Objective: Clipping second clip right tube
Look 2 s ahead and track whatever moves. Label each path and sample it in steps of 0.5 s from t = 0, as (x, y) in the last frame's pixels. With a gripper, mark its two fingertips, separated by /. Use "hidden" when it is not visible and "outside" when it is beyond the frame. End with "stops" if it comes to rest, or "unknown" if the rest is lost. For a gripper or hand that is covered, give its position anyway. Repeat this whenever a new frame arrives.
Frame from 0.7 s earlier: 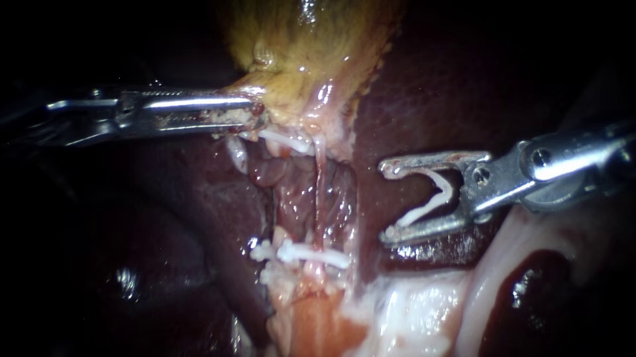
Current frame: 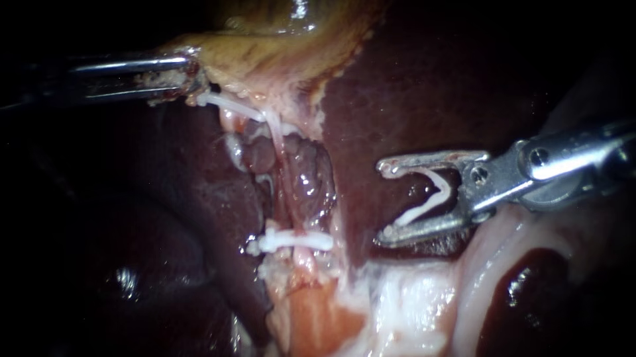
white surgical clip: (423, 195) (384, 199) (335, 204) (302, 226) (294, 242)
right gripper: (379, 166)/(380, 238) (344, 172)/(337, 239) (297, 180)/(286, 242) (263, 205)/(253, 266) (255, 227)/(248, 277)

